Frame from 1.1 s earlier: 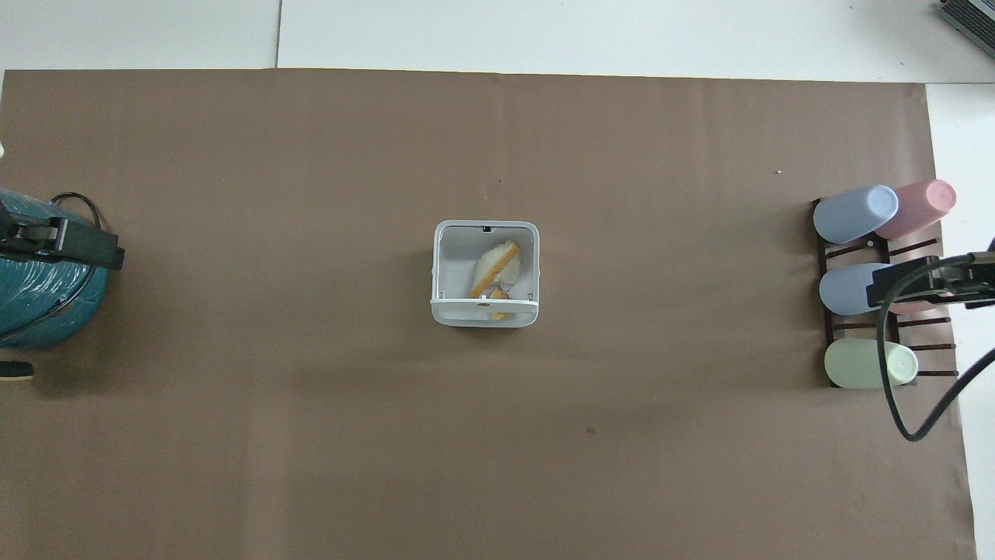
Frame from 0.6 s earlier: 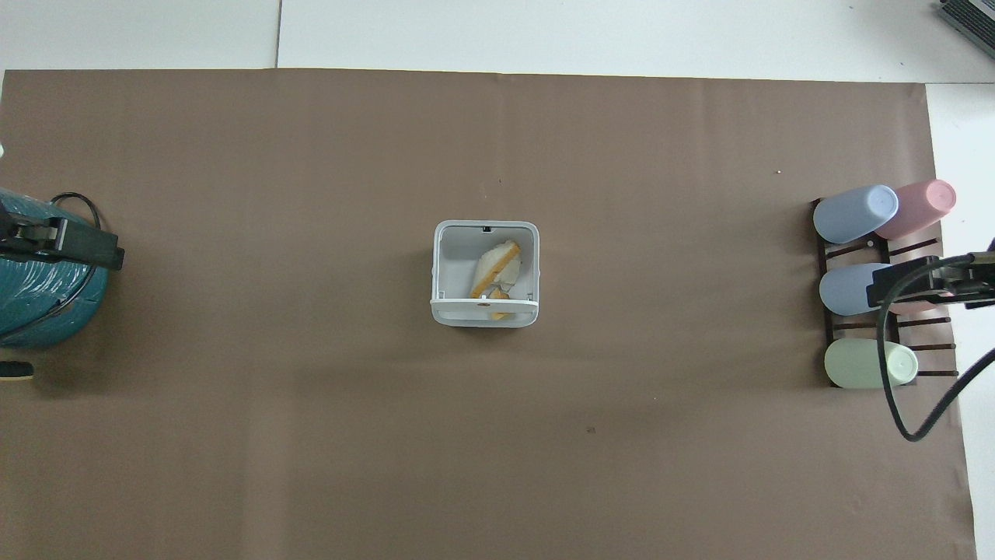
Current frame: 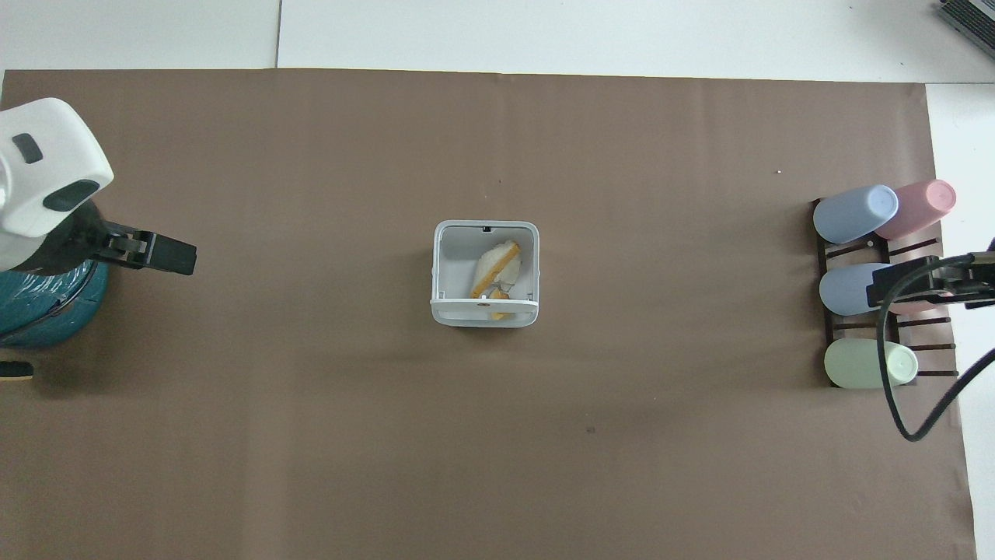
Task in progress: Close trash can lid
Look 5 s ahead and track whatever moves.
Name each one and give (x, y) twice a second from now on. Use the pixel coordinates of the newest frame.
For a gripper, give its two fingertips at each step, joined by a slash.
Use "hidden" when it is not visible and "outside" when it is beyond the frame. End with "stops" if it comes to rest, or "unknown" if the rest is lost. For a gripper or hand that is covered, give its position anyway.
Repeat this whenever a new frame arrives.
white trash can lid: (485, 308) (485, 308) (485, 308) (485, 308) (485, 302) (485, 287) (485, 275) stops
left gripper: (196, 257)/(194, 264) (311, 289)/(309, 297) (406, 326)/(404, 333) (479, 346)/(476, 352) (510, 323)/(507, 329) (514, 292)/(511, 298) (508, 272)/(505, 277) (509, 263)/(506, 268) (489, 254)/(486, 261) (379, 242)/(377, 250) (259, 244)/(257, 252)

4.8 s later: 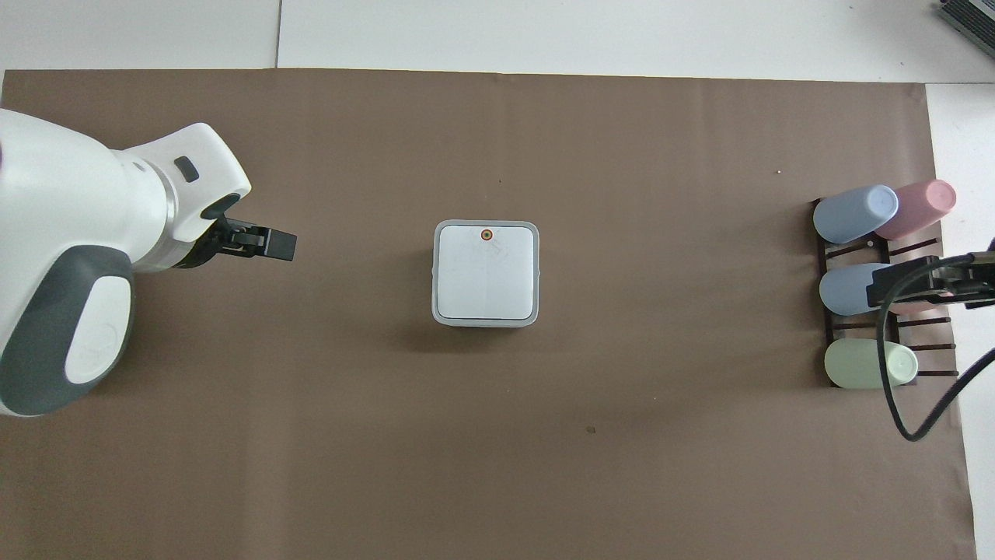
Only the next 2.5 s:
left gripper: (295, 244)/(294, 252) (200, 244)/(198, 252) (116, 240)/(114, 248) (101, 235)/(100, 243) (108, 247)/(106, 255) (113, 257)/(111, 265)

